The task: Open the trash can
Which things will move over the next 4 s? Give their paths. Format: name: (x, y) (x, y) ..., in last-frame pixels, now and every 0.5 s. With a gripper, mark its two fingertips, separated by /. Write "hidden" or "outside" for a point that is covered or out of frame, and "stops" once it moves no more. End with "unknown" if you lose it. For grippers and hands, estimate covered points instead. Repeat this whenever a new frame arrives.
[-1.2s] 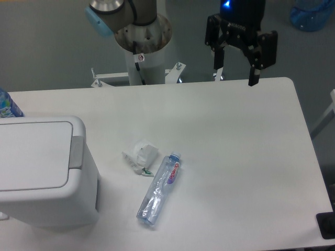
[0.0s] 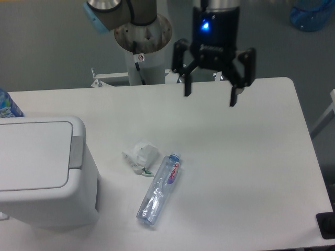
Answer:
gripper: (226, 127)/(183, 117) (173, 146)/(131, 137) (139, 161)/(96, 153) (127, 169)/(85, 161) (118, 173)/(77, 165) (115, 175)/(75, 167) stops

